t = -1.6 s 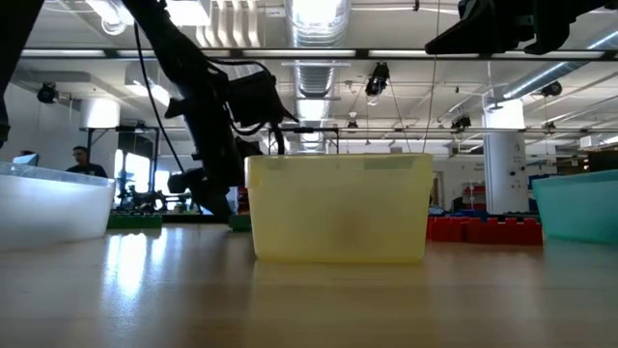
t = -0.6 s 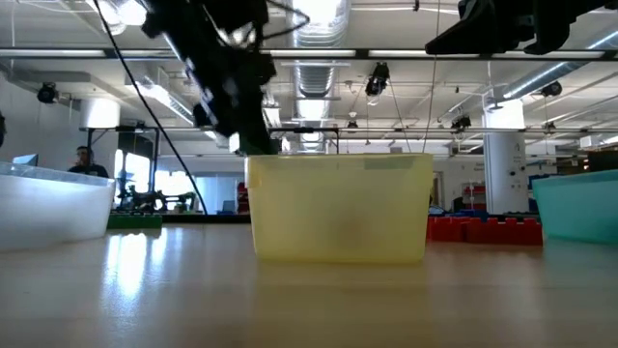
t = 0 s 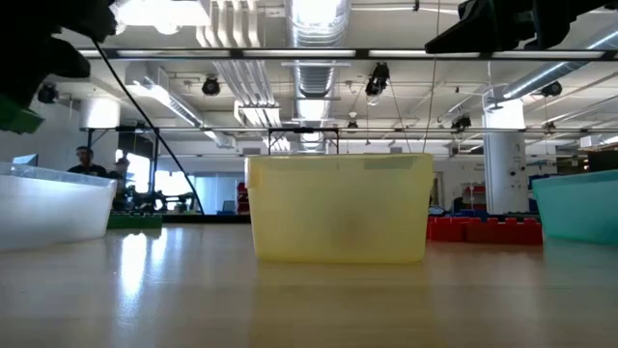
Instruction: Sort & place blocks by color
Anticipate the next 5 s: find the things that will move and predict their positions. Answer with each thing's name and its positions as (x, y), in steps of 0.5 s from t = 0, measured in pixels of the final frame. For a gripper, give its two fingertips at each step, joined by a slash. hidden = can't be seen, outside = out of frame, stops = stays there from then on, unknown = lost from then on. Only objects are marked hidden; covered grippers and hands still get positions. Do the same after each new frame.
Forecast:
robot's left gripper: (6, 116)/outside outside outside outside (213, 89)/(207, 91) (256, 65)/(256, 65) (245, 35)/(245, 35) (229, 54)/(229, 54) (227, 58)/(227, 58) stops
robot's right gripper: (426, 49)/(426, 49) (426, 49)/(425, 49) (426, 49)/(425, 49) (422, 46)/(421, 46) (389, 66)/(389, 66) (386, 84)/(386, 84) (399, 109)/(399, 109) (405, 133)/(405, 133) (432, 181)/(432, 180) (467, 191)/(481, 186) (463, 211)/(483, 204)

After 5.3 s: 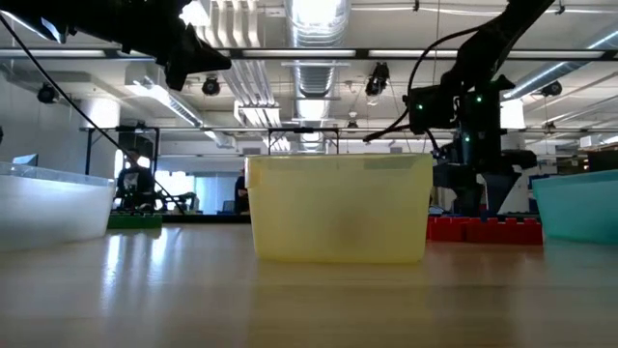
blue block: (470, 217) (475, 217) (469, 174) (524, 164) (579, 154) (616, 157) hidden hidden hidden hidden hidden
robot's right gripper: (471, 220)/(490, 214) (474, 221)/(480, 219) (463, 174)/(469, 173) (440, 124)/(445, 126) (581, 123)/(587, 125) outside outside (503, 112)/(512, 117) (451, 75)/(460, 88) (451, 132)/(452, 138) (489, 203)/(486, 197)

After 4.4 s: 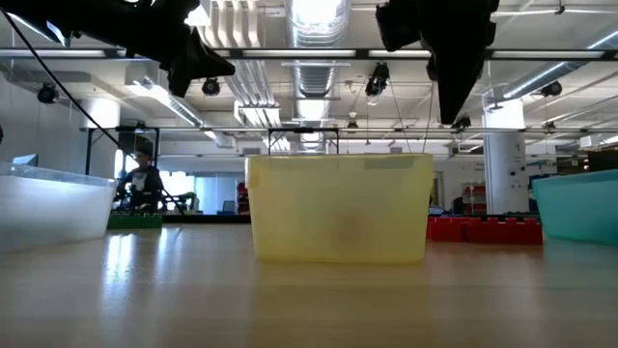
long red block: (504, 232) (504, 232) (504, 232) (504, 225) (502, 192) (414, 97) (376, 14) (372, 16) (370, 16) (370, 16) (362, 41)
robot's left gripper: (232, 69)/(233, 69) (232, 69)/(233, 69) (232, 69)/(233, 69) (232, 69)/(233, 69) (240, 50)/(241, 50) (255, 11)/(255, 11) outside (330, 23)/(335, 4) (347, 41)/(358, 20) (369, 41)/(382, 17) (371, 42)/(377, 32)
robot's right gripper: (447, 116)/(447, 125) (484, 194)/(482, 189) (502, 222)/(496, 213) (499, 243)/(496, 235) (502, 207)/(497, 204) (405, 99)/(402, 106) (369, 9)/(368, 19) (365, 11)/(363, 20) (364, 10)/(363, 19) stops

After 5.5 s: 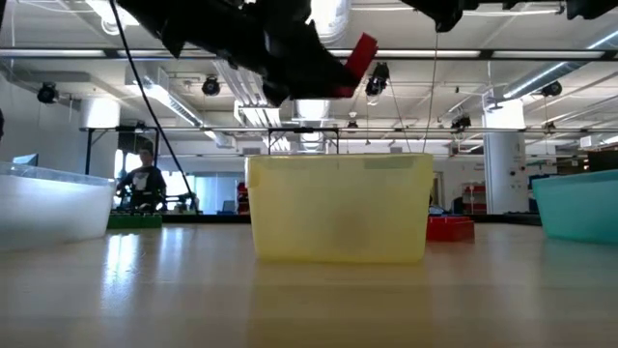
long red block: (354, 66) (333, 83) (351, 136) hidden hidden hidden hidden hidden hidden hidden hidden
robot's left gripper: (351, 88)/(355, 80) (323, 104)/(325, 97) (334, 153)/(337, 151) (333, 155)/(337, 151) (327, 126)/(332, 123) (297, 143)/(306, 144) (276, 188)/(298, 186) (275, 218)/(298, 219) (280, 227)/(293, 228) (305, 137)/(316, 137) (341, 13)/(346, 6)

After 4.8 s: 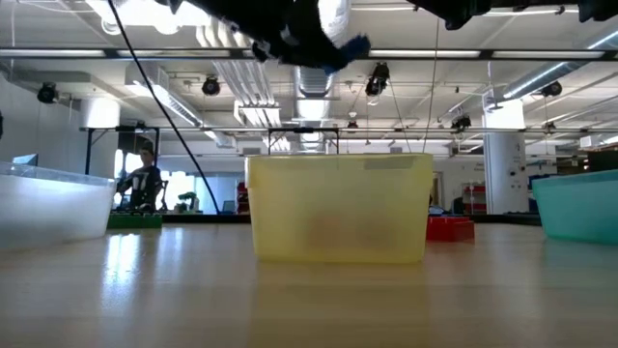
long blue block: (345, 54) hidden hidden hidden hidden (444, 81) (566, 144) hidden hidden hidden hidden
robot's left gripper: (333, 65)/(340, 63) outside outside outside (332, 5)/outside (316, 18)/(326, 3) (316, 17)/(326, 2) (315, 18)/(325, 4) (306, 35)/(322, 24) (233, 139)/(254, 141) (148, 179)/(156, 185)
robot's right gripper: outside outside outside outside outside (443, 91)/(441, 97) (608, 154)/(593, 157) outside/(598, 185) (582, 160)/(561, 161) (495, 100)/(484, 104) (477, 82)/(467, 87)

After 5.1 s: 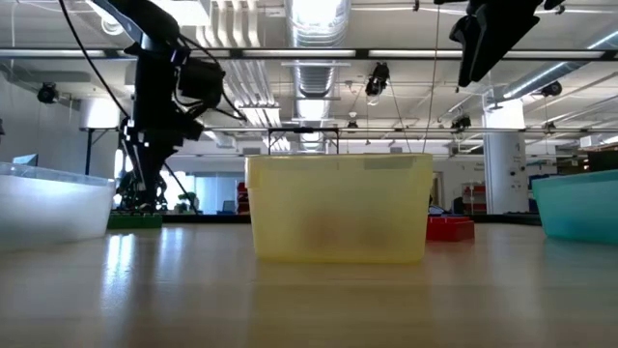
long green block: (128, 221) (128, 221) (128, 221) (128, 221) (138, 208) (170, 149) (109, 126) (37, 109) (10, 158) hidden hidden
small green block: (151, 221) (151, 221) (151, 221) (151, 221) (157, 221) (166, 220) stops
robot's left gripper: (141, 181)/(149, 187) (114, 196)/(123, 203) (120, 211)/(128, 220) (113, 227)/(119, 235) (126, 216)/(130, 220) (195, 138)/(199, 137) (195, 87)/(195, 78) (56, 116)/(43, 113) (25, 158)/(2, 159) (29, 190)/(8, 194) (45, 190)/(17, 199)
robot's right gripper: (474, 81)/(464, 86) (472, 80)/(461, 85) (470, 80)/(460, 85) (470, 79)/(459, 84) (465, 81)/(454, 86) (400, 94)/(391, 95) (377, 75)/(370, 76) (379, 78)/(371, 79) (381, 83)/(373, 83) stops

